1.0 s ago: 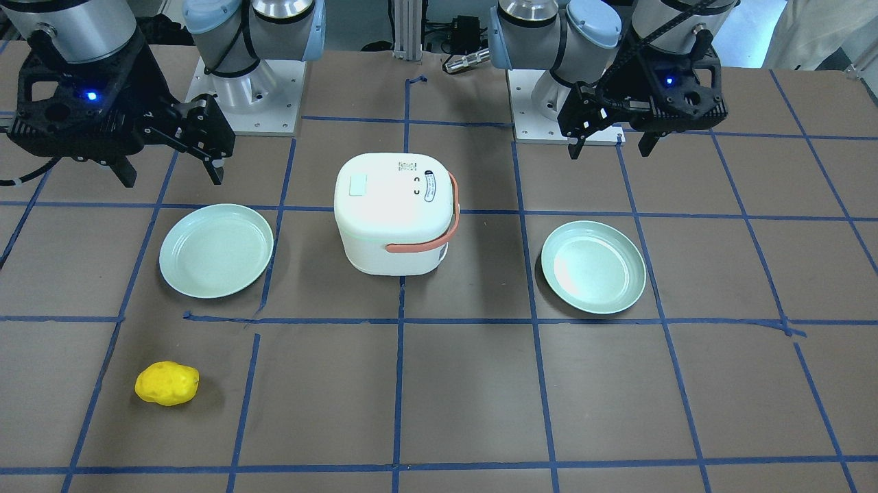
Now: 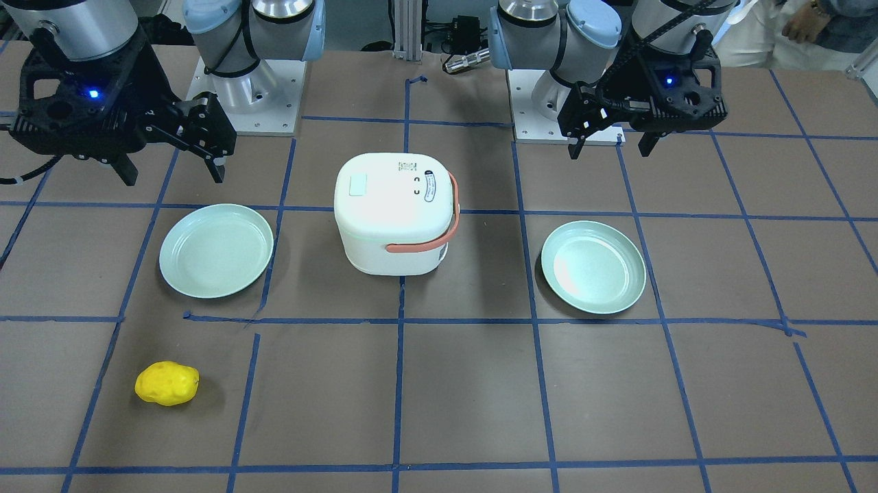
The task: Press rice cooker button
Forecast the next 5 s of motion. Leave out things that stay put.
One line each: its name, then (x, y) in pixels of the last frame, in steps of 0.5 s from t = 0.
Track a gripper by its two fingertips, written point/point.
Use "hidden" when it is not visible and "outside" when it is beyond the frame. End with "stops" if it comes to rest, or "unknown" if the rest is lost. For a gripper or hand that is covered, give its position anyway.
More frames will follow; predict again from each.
robot's right gripper: (211, 175)/(128, 175) (212, 174)/(130, 174) (213, 174)/(131, 174) (216, 174)/(134, 174) (255, 174)/(182, 176) (301, 181)/(286, 182) (340, 180)/(340, 180) (356, 187)/(356, 187) (353, 185)/(346, 186) (330, 166)/(277, 165) (250, 171)/(173, 172)

